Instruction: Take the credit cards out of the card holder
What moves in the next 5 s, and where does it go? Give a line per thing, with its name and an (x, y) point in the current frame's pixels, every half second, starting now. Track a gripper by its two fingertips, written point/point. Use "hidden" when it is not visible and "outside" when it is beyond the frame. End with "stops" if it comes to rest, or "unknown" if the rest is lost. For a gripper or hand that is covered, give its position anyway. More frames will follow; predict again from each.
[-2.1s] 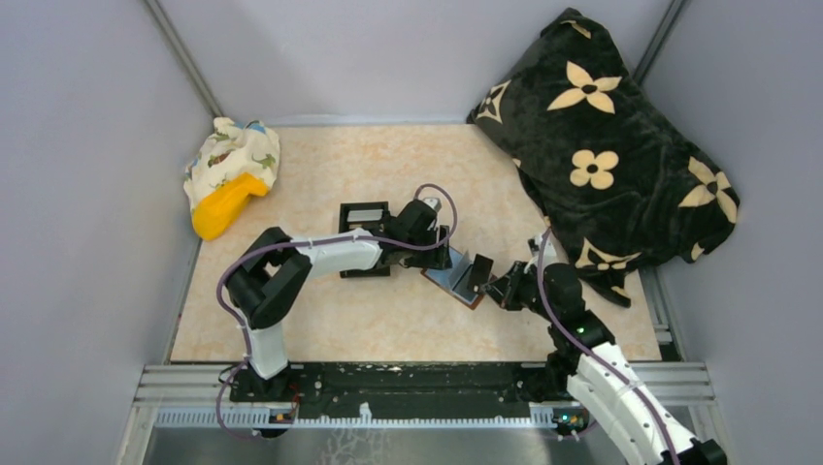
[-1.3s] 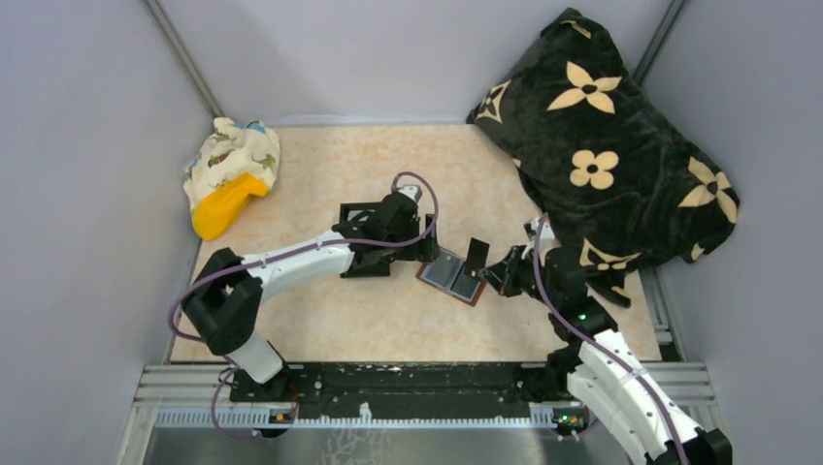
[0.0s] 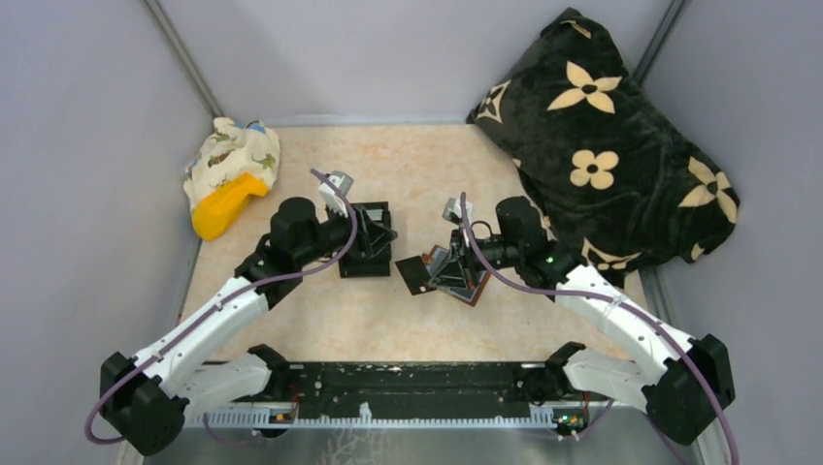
first black credit card: (415, 275) (414, 277) (413, 279) (414, 276) (412, 274) (409, 271) (398, 258) (383, 240) (371, 227) stops
robot's left gripper: (380, 226)/(395, 232) (392, 237)/(399, 245) (402, 255)/(404, 266) (408, 265)/(408, 266) (400, 267)/(401, 268) (397, 279)/(398, 281) (390, 271)/(397, 283) (364, 254)/(381, 273) (340, 251)/(362, 267) stops
robot's right gripper: (428, 282)/(428, 282) (425, 284)/(425, 284) (425, 284)/(425, 284) (426, 282)/(426, 282) (425, 274)/(425, 274) (421, 261)/(421, 261) (417, 257)/(417, 257) (398, 235)/(398, 235) (375, 213)/(375, 213) (365, 217)/(365, 217) (363, 220)/(363, 220)

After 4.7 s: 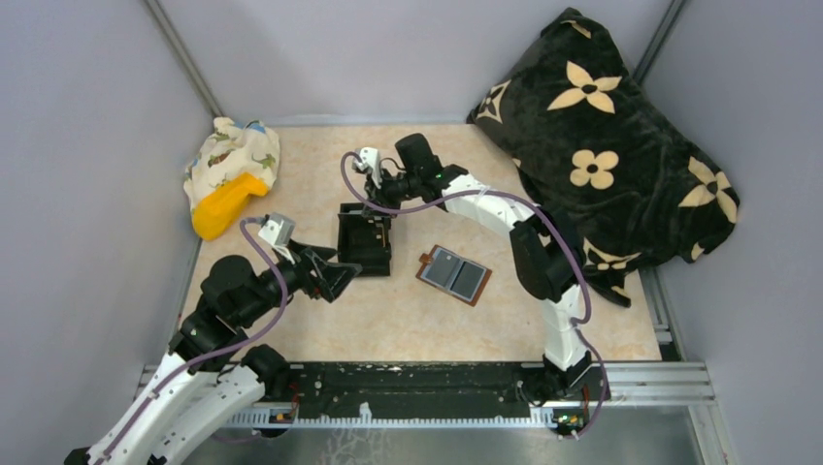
robot's left gripper: (336, 250)/(360, 265) (336, 252)/(360, 266) (337, 253)/(362, 267) (338, 252)/(362, 266) (338, 252)/(362, 266) (338, 252)/(362, 266) (338, 252)/(362, 266) (338, 252)/(362, 266) (343, 251)/(367, 265) (414, 262)/(432, 274) (436, 270)/(456, 278)
robot's right gripper: (361, 215)/(361, 215) (364, 221)/(364, 221) (371, 225)/(371, 225) (374, 221)/(374, 221) (369, 224)/(369, 224) (367, 230)/(367, 230) (367, 233)/(367, 233) (365, 232)/(366, 229) (371, 208)/(373, 204) (446, 242)/(446, 242) (458, 283)/(458, 283)

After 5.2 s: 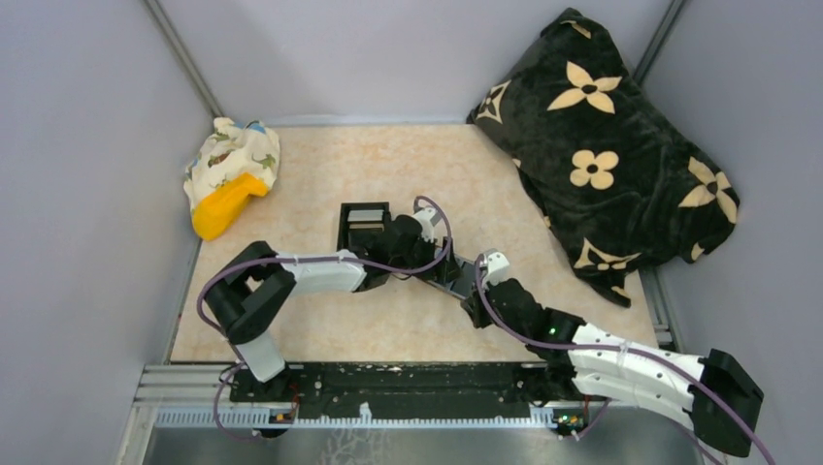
robot's left gripper: (439, 265)/(463, 273) (440, 267)/(462, 271) (425, 281)/(448, 283) (434, 266)/(455, 269) (447, 270)/(465, 274) (452, 271)/(467, 274) (456, 274)/(470, 277) (462, 281)/(474, 284) stops
robot's right gripper: (462, 302)/(462, 302) (468, 303)/(468, 303) (472, 307)/(472, 307) (464, 305)/(464, 305) (479, 294)/(479, 294) (481, 291)/(481, 291) (480, 286)/(480, 286) (477, 283)/(477, 283) (484, 281)/(484, 281) (492, 291)/(492, 291) (489, 288)/(489, 288)

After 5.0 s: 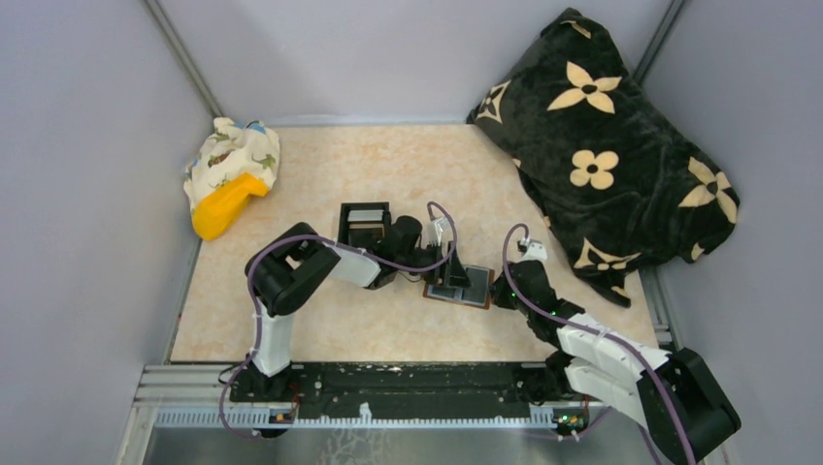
second black credit card: (473, 285) (475, 285) (475, 286) (473, 285) (469, 286) (467, 288) (468, 290) (466, 289) (461, 287) (456, 285) (449, 279)
robot's left gripper: (464, 285)/(476, 287) (466, 288)/(476, 287) (467, 287)/(476, 284) (466, 286)/(475, 282) (468, 281)/(474, 278) (469, 288)/(470, 287) (468, 289)/(472, 287) (467, 288)/(471, 286) (461, 286)/(464, 283) (456, 286)/(457, 285) (449, 281)/(449, 281)

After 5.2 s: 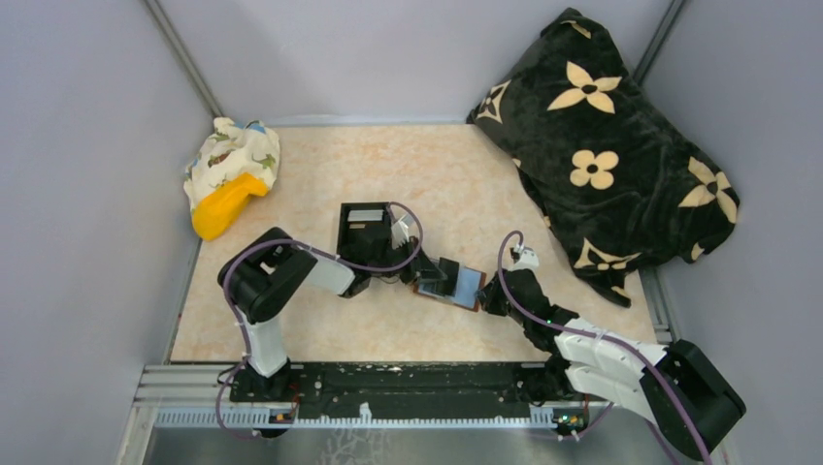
second black credit card: (446, 276) (432, 262) (422, 248) (424, 244) (428, 245) (426, 242) (426, 242) (427, 243) (431, 234) (420, 230) (392, 235)
robot's left gripper: (447, 277)/(447, 277) (438, 255)/(438, 255) (418, 243)/(418, 243) (423, 246)/(423, 246) (427, 247)/(427, 247) (425, 244)/(425, 244) (425, 245)/(425, 245) (426, 246)/(426, 246) (423, 249)/(422, 252) (363, 237)/(364, 251) (336, 239)/(354, 248)
robot's right gripper: (477, 293)/(477, 293) (478, 294)/(478, 294) (460, 268)/(469, 266) (443, 268)/(450, 262) (439, 265)/(445, 259) (438, 264)/(442, 260) (437, 264)/(441, 261) (441, 261)/(442, 259) (446, 258)/(446, 258) (428, 226)/(428, 226) (380, 218)/(380, 218)

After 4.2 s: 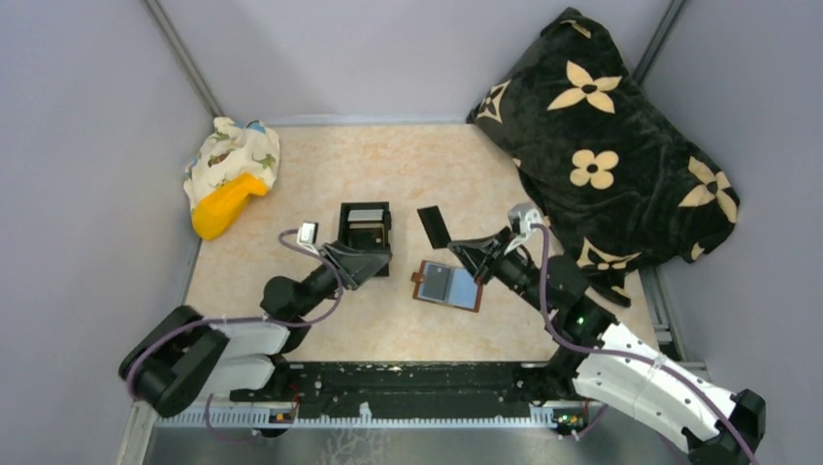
second black credit card: (435, 227) (407, 233) (380, 238) (365, 237) stops
robot's left gripper: (390, 253)/(389, 256) (342, 230)/(353, 243) (328, 243)/(348, 248) (321, 244)/(342, 247) (320, 244)/(342, 247) (320, 244)/(343, 247) (321, 244)/(344, 247) (321, 244)/(344, 247) (321, 244)/(344, 247) (321, 244)/(344, 248) (347, 236)/(368, 244)
robot's right gripper: (449, 242)/(449, 242) (403, 228)/(403, 228) (377, 235)/(377, 235) (368, 234)/(368, 234) (370, 232)/(370, 232) (370, 228)/(370, 228) (373, 235)/(373, 235) (372, 234)/(372, 234) (372, 237)/(373, 234) (375, 230)/(376, 226) (407, 203)/(416, 194)

